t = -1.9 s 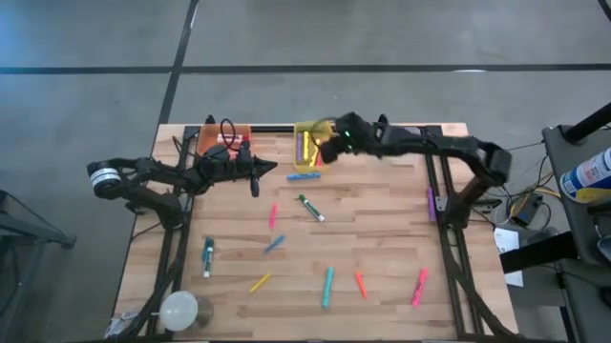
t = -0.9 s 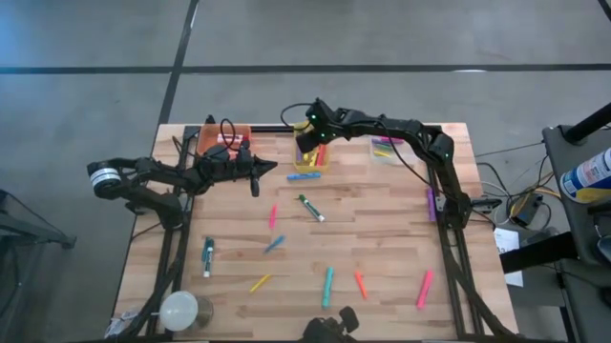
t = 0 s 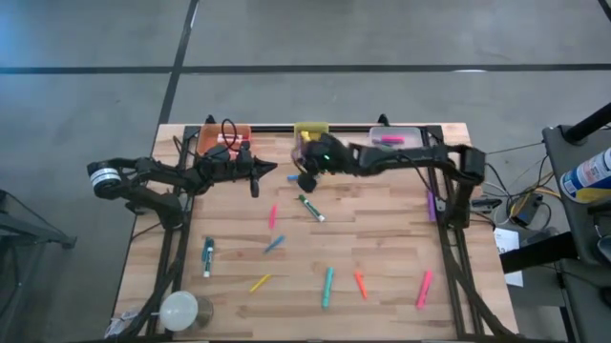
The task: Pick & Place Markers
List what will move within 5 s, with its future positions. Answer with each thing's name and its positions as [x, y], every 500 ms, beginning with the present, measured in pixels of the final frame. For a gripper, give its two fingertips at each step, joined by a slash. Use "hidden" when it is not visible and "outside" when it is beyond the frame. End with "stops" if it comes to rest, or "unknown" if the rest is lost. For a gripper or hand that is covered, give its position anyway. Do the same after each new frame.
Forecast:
robot's left gripper: [277, 165]/[277, 165] [279, 175]/[280, 176] [278, 200]/[279, 206] [267, 221]/[267, 228] [257, 247]/[257, 254] [254, 261]/[255, 268] [256, 270]/[257, 278] [255, 280]/[255, 287] [254, 279]/[255, 286] [248, 269]/[248, 273] [247, 266]/[247, 270]
robot's right gripper: [298, 161]/[298, 161] [321, 182]/[321, 182] [321, 188]/[321, 188] [318, 199]/[318, 199] stops

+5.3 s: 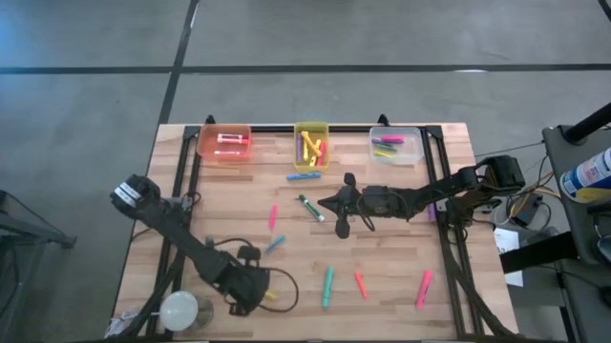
small yellow highlighter: [264, 293] [264, 293] [266, 289] [268, 285] [273, 273] [278, 254] [282, 221] [283, 212] [289, 201] hidden hidden
robot's left gripper: [257, 282]/[256, 289] [257, 281]/[255, 289] [256, 281]/[254, 288] [257, 281]/[256, 284] [263, 277]/[263, 279] [273, 254]/[273, 256] [283, 220]/[283, 222] [284, 214]/[284, 215] [282, 200]/[282, 204] [272, 195]/[272, 198] [267, 185]/[267, 185]
robot's right gripper: [318, 202]/[318, 202] [318, 202]/[318, 202] [318, 202]/[318, 202] [318, 202]/[318, 202] [318, 203]/[318, 203] [315, 198]/[315, 198] [298, 217]/[297, 209] [281, 217]/[279, 207] [286, 199]/[286, 197] [356, 141]/[357, 140] [385, 140]/[387, 139]

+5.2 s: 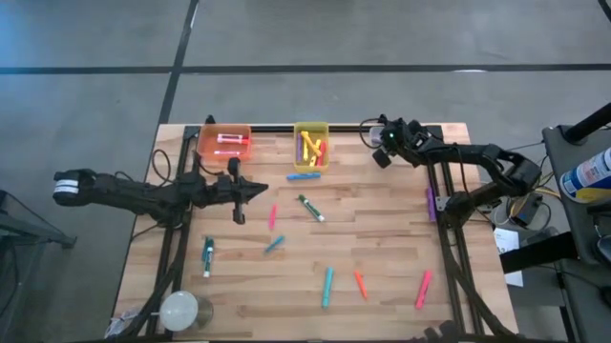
robot's right gripper: [388, 141]/[391, 139] [390, 144]/[393, 142] [352, 177]/[352, 177] [316, 206]/[320, 200] [315, 185]/[320, 177] [316, 183]/[317, 180] [312, 176]/[312, 176] [315, 173]/[315, 173] [315, 185]/[315, 183] [309, 192]/[313, 185] [308, 196]/[311, 191]

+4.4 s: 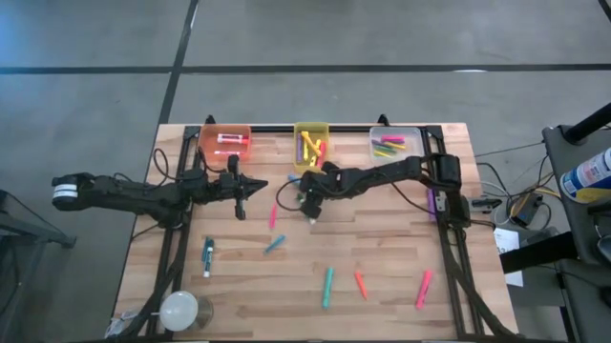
blue marker: [302, 185] [300, 186] [298, 179] [306, 157] [308, 146] [302, 152] stops
robot's left gripper: [267, 182]/[267, 182] [267, 182]/[267, 182] [267, 181]/[267, 181] [267, 180]/[267, 180] [267, 180]/[267, 180] [266, 196]/[266, 197] [263, 212]/[266, 219] [271, 217]/[274, 224] [271, 209]/[272, 217] [265, 212]/[266, 220] [264, 216]/[264, 217]
robot's right gripper: [308, 193]/[312, 186] [308, 197]/[311, 191] [310, 187]/[312, 184] [323, 154]/[326, 152] [315, 155]/[319, 151] [320, 174]/[320, 174] [315, 193]/[315, 193] [316, 193]/[316, 193] [316, 193]/[316, 193] [316, 193]/[316, 193] [322, 197]/[322, 197]

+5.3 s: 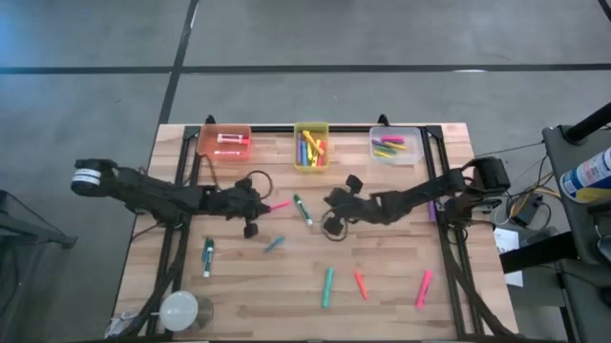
small pink highlighter: [278, 206] [281, 207] [283, 205] [285, 204] [287, 203] [308, 190] [325, 177] hidden hidden hidden hidden
robot's left gripper: [270, 209]/[270, 210] [279, 208]/[278, 209] [283, 207]/[283, 208] [284, 207]/[284, 208] [284, 206]/[284, 207] [283, 197]/[283, 201] [277, 192]/[278, 195] stops
robot's right gripper: [324, 199]/[324, 199] [316, 195]/[316, 195] [308, 196]/[310, 188] [294, 204]/[295, 192] [286, 202]/[287, 198] [293, 196]/[293, 193] [329, 166]/[331, 164] [382, 133]/[384, 132] [387, 139]/[390, 137] [389, 141]/[392, 139] [410, 170]/[410, 170]

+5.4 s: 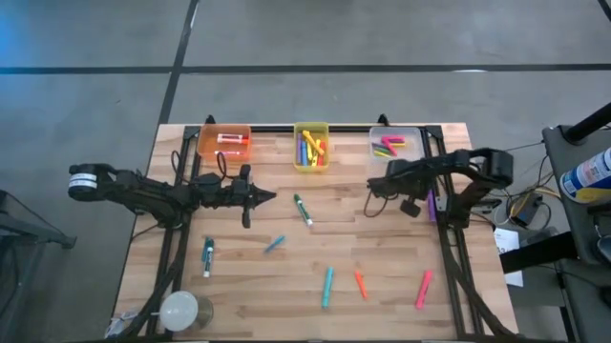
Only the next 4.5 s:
purple marker: [431, 204] [431, 204] [431, 204] [431, 204] [428, 205] [418, 205] [404, 202] [379, 192] [335, 162] [311, 148]
robot's right gripper: [429, 189]/[429, 189] [428, 199]/[428, 199] [429, 198]/[429, 198] [432, 196]/[432, 196] [429, 199]/[429, 199] [417, 197]/[419, 196] [394, 201]/[401, 199] [384, 196]/[386, 195] [324, 156]/[326, 154] [309, 141]/[312, 139]

